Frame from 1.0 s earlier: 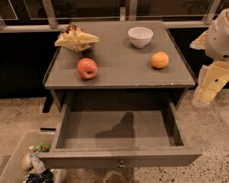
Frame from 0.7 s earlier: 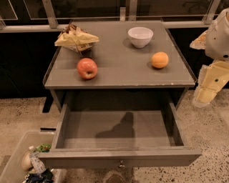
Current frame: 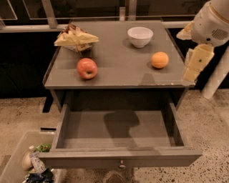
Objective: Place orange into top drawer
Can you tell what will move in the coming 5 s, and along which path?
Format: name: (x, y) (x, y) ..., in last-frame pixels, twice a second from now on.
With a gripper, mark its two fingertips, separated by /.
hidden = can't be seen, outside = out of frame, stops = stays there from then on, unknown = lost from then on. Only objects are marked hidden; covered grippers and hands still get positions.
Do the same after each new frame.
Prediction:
robot gripper with yellow fingers: (187, 83)/(178, 36) (171, 69)/(165, 29) (166, 66)/(162, 28) (163, 64)/(161, 30) (163, 66)/(161, 37) (158, 68)/(155, 39) (157, 71)/(155, 43) (157, 73)/(156, 47) (155, 73)/(154, 50) (154, 69)/(153, 55) (154, 69)/(153, 55)

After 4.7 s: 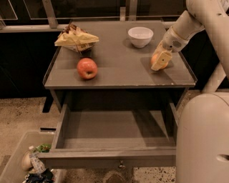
orange: (160, 61) (160, 61) (162, 63) (167, 65) (171, 67) (168, 93) (161, 117) (153, 126) (150, 129) stops
robot gripper with yellow fingers: (154, 69)/(153, 55) (154, 69)/(153, 55) (157, 71)/(156, 56) (162, 73)/(160, 58) (166, 76)/(164, 60) (164, 103)/(161, 86) (157, 127)/(154, 110) (149, 135)/(148, 120) (146, 138)/(145, 124) stops

